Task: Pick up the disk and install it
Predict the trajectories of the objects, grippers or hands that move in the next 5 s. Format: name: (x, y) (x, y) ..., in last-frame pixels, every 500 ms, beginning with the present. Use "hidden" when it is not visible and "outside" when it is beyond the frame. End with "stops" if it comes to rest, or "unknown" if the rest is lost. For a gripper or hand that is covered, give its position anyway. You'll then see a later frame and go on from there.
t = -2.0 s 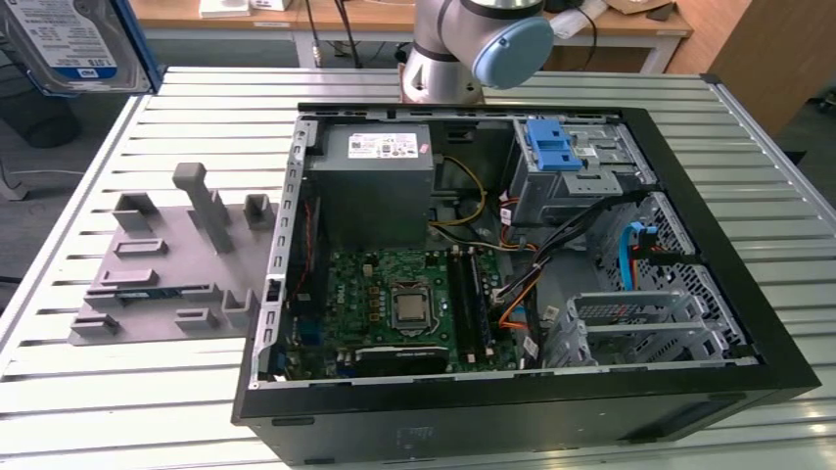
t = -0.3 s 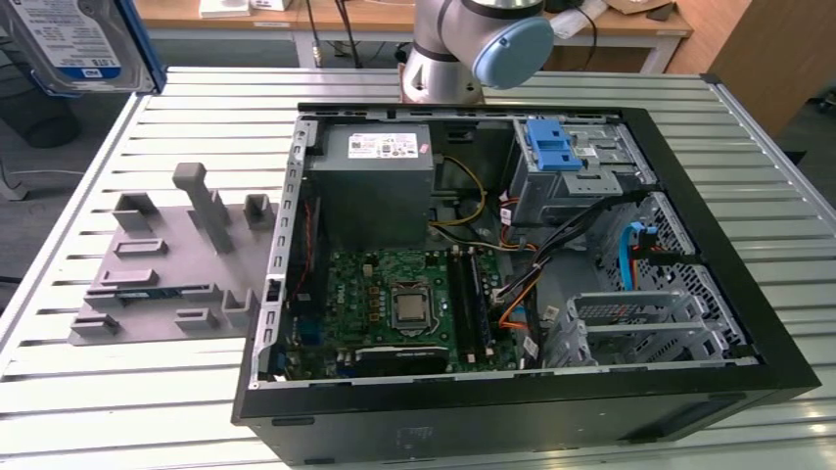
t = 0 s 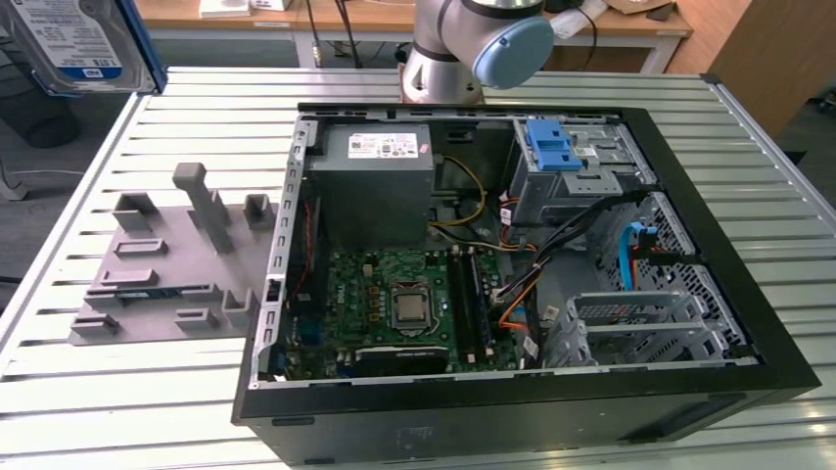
hard disk in blue caddy: (77, 30) (79, 30) (81, 30) (82, 30) (84, 30) (85, 30) (88, 30) (90, 30) stops

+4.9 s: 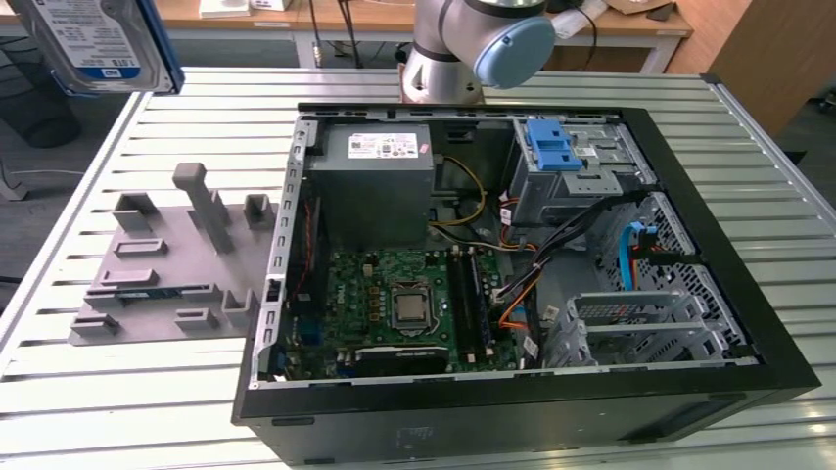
hard disk in blue caddy: (95, 30) (97, 30) (99, 30) (102, 30) (105, 30) (108, 30) (111, 30) (114, 30) (117, 30) (120, 30) (125, 30)

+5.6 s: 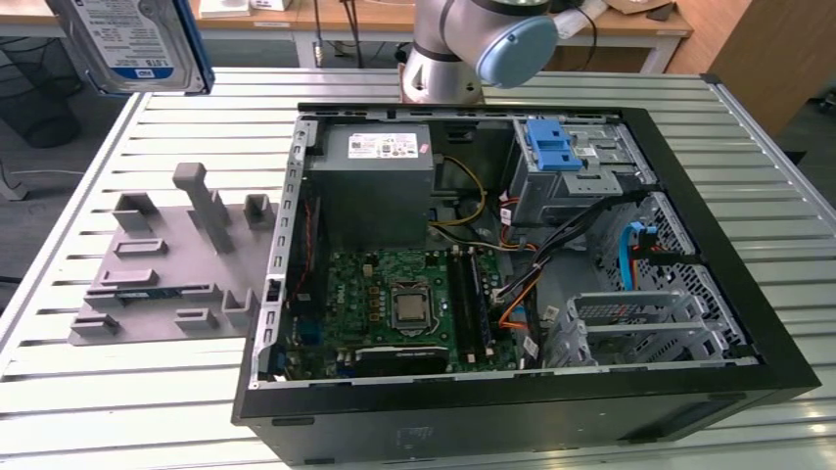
hard disk in blue caddy: (131, 30) (133, 30) (136, 30) (138, 30) (141, 30) (144, 30) (146, 30) (147, 30) (150, 30) (156, 30) (162, 31)

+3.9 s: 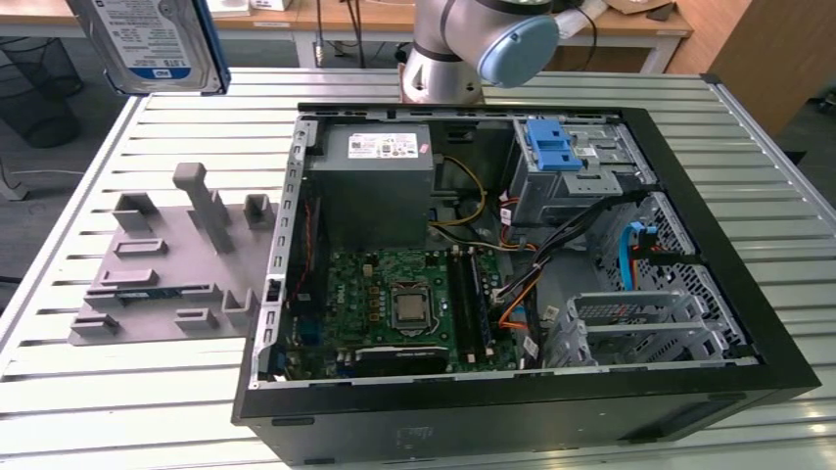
hard disk in blue caddy: (149, 30) (155, 30) (161, 31) (166, 31) (172, 31) (175, 32) (179, 32) (182, 33) (184, 34) stops

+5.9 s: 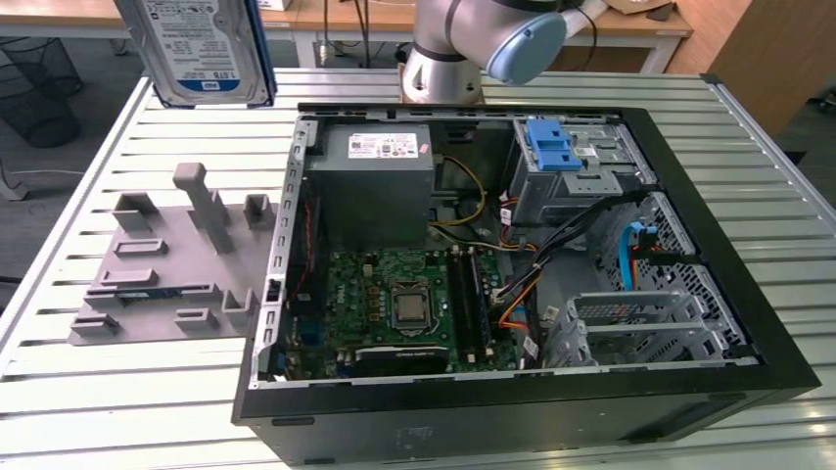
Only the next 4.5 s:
hard disk in blue caddy: (197, 38) (203, 38) (210, 38) (217, 39) (223, 39) (229, 39) (235, 39) (241, 39) (245, 39) (248, 39)

